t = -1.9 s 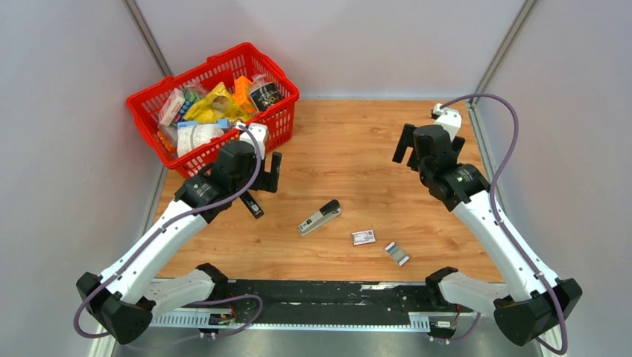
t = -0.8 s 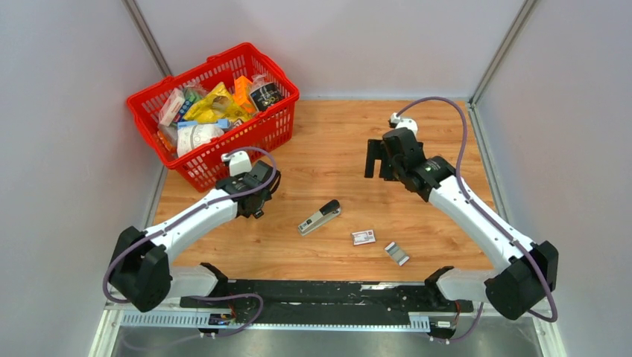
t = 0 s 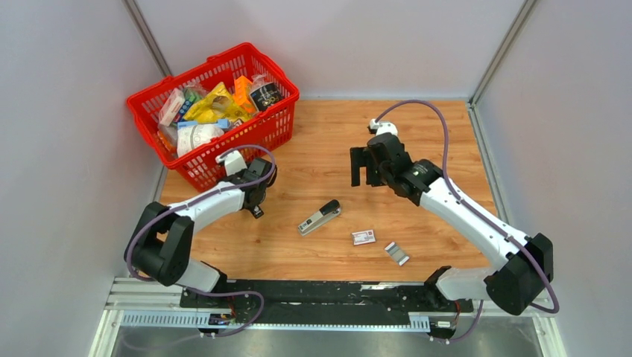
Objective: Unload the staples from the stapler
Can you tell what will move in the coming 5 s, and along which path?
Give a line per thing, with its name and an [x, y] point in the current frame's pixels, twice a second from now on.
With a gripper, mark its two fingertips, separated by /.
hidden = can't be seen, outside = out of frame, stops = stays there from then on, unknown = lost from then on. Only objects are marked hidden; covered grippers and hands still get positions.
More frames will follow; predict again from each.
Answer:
black stapler: [247, 199] [247, 199] [247, 199] [248, 200] [255, 200] [269, 199] [302, 211] [314, 225] [316, 230] [317, 233] [315, 236]
robot's left gripper: [231, 197]/[249, 186] [235, 192]/[248, 184] [234, 190]/[244, 183] [235, 190]/[242, 186] [243, 192]/[250, 189] [263, 189]/[271, 188] [300, 198]/[305, 201] [314, 214]/[316, 219] [317, 223]/[317, 229] [317, 226]/[317, 232] [317, 228]/[317, 234]
robot's right gripper: [354, 175]/[385, 171] [350, 177]/[380, 172] [347, 179]/[376, 174] [345, 181]/[374, 176] [347, 179]/[377, 174] [354, 184]/[384, 178] [347, 202]/[371, 187] [336, 225]/[347, 204] [329, 228]/[334, 209] [327, 231]/[331, 214] [328, 231]/[328, 229]

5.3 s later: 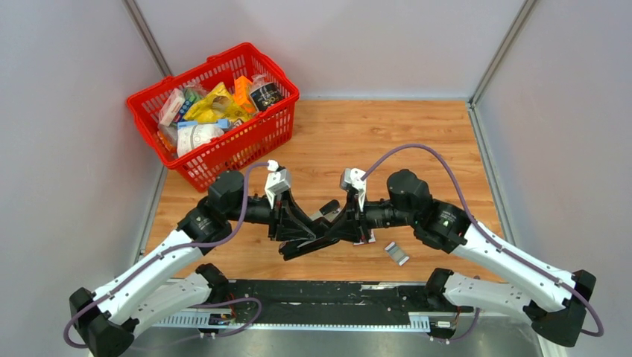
black stapler: [312, 240] [308, 236] [302, 235] [296, 234] [293, 236] [291, 238] [289, 237] [300, 214] stops
robot's left gripper: [315, 225]/[315, 233] [315, 220]/[315, 228] [312, 219]/[313, 226] [308, 220]/[310, 227] [306, 221]/[308, 227] [305, 222]/[306, 228] [304, 213]/[306, 220] [298, 175]/[302, 181] stops
robot's right gripper: [326, 234]/[326, 231] [324, 232]/[324, 230] [319, 235]/[319, 233] [312, 238]/[312, 236] [309, 240]/[310, 238] [307, 242]/[308, 240] [307, 254]/[307, 252] [312, 289]/[312, 289] [320, 275]/[320, 275] [330, 226]/[330, 226] [323, 218]/[323, 218]

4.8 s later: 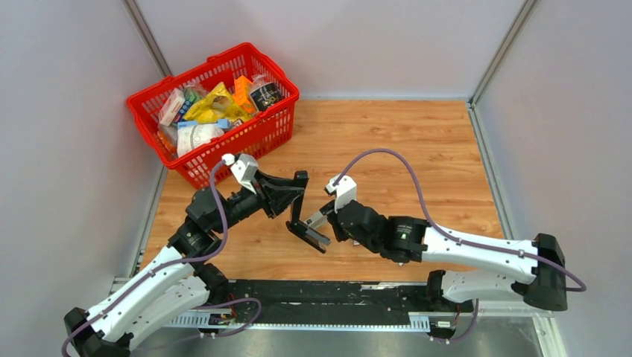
black stapler: [304, 214] [303, 210] [301, 212] [305, 211] [307, 213] [306, 213] [306, 202] [304, 203] [304, 202] [301, 197] [303, 193]
robot's left gripper: [298, 181]/[303, 186] [297, 178]/[303, 182] [301, 176]/[308, 179] [310, 171]/[316, 174] [313, 173]/[320, 176] [307, 182]/[315, 185] [295, 172]/[301, 177] [286, 179]/[293, 183] [284, 180]/[290, 184] [284, 183]/[291, 187] [291, 182]/[298, 185]
robot's right gripper: [328, 218]/[328, 218] [316, 222]/[316, 222] [312, 236]/[312, 236] [307, 239]/[307, 239] [306, 239]/[306, 239] [310, 237]/[310, 237] [323, 226]/[323, 226] [329, 238]/[329, 238] [330, 227]/[330, 227] [325, 196]/[325, 196] [323, 189]/[323, 189]

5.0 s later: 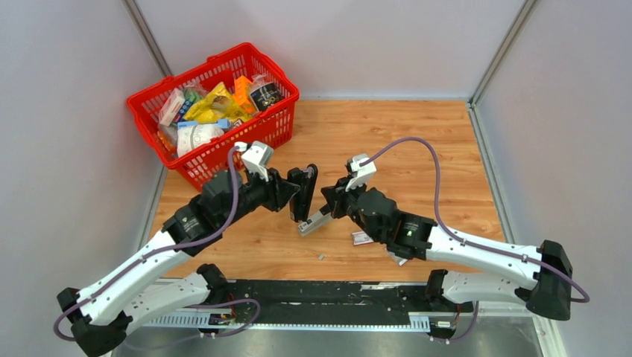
black stapler: [303, 193] [309, 171] [309, 175] [310, 176] [313, 174] [313, 174] [314, 175] [314, 176] hidden hidden hidden
robot's left gripper: [291, 181]/[298, 185] [301, 159]/[309, 163] [310, 159]/[316, 162] [311, 162]/[317, 165] [317, 162]/[323, 165] [317, 161]/[323, 164] [314, 166]/[324, 172] [308, 166]/[322, 174] [323, 198]/[333, 209] [326, 202]/[335, 212] [328, 204]/[333, 209]
robot's right gripper: [323, 189]/[323, 189] [346, 200]/[346, 200] [348, 210]/[348, 210] [347, 216]/[347, 216] [346, 220]/[346, 220] [346, 221]/[346, 221] [341, 223]/[351, 220] [341, 223]/[357, 217] [346, 223]/[365, 217] stops

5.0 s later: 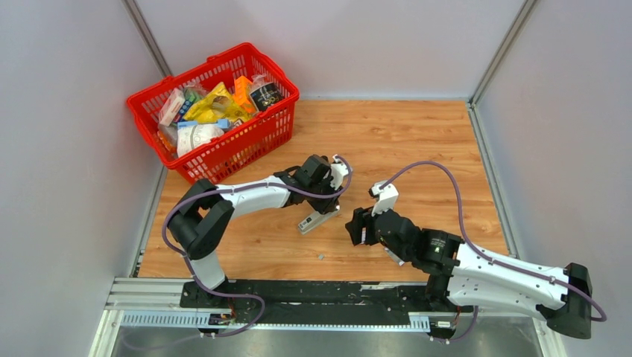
grey stapler with black tip: [320, 217] [326, 221] [328, 233] [327, 245] [325, 249] [323, 250] [322, 244] [324, 239] [323, 236] [322, 234] [321, 231]
robot's left gripper: [328, 204]/[333, 209] [331, 207]/[336, 212] [335, 218]/[337, 225] [332, 231]/[332, 238] [332, 234]/[331, 242] [329, 233]/[328, 241] [330, 227]/[330, 235] [331, 222]/[331, 230] [330, 220]/[332, 227] [329, 215]/[331, 222] [328, 212]/[330, 219]
robot's right gripper: [346, 225]/[365, 219] [351, 225]/[370, 217] [347, 232]/[362, 217] [340, 243]/[350, 225] [335, 244]/[339, 234] [340, 249]/[342, 244] [336, 246]/[338, 242] [343, 248]/[354, 232] [353, 223]/[353, 223] [342, 214]/[342, 214] [338, 213]/[338, 213]

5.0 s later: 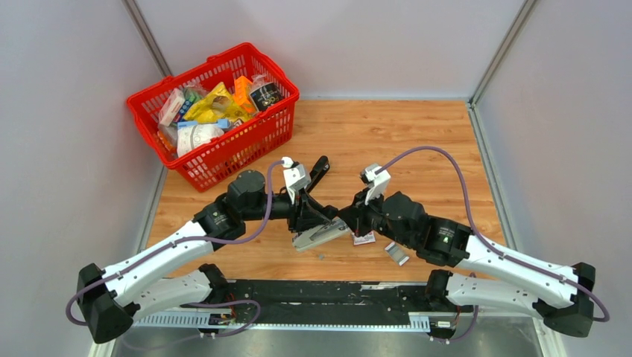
grey stapler with black tip: [321, 231] [316, 231] [309, 226] [307, 221] [304, 218] [305, 214] [312, 201] [305, 199] [301, 200] [308, 200] [310, 194]
robot's left gripper: [328, 212]/[330, 219] [324, 204]/[328, 211] [320, 196]/[325, 202] [316, 186]/[323, 191] [315, 180]/[322, 183] [318, 175]/[325, 178] [319, 172]/[327, 175] [294, 173]/[301, 177] [289, 175]/[296, 179] [292, 179]/[299, 184] [300, 184]/[307, 188]
robot's right gripper: [338, 213]/[338, 213] [335, 224]/[335, 224] [326, 229]/[326, 229] [313, 228]/[313, 228] [305, 235]/[305, 235] [305, 240]/[305, 240] [304, 241]/[304, 241] [308, 240]/[308, 240] [315, 239]/[315, 239] [316, 218]/[316, 218] [315, 192]/[315, 192]

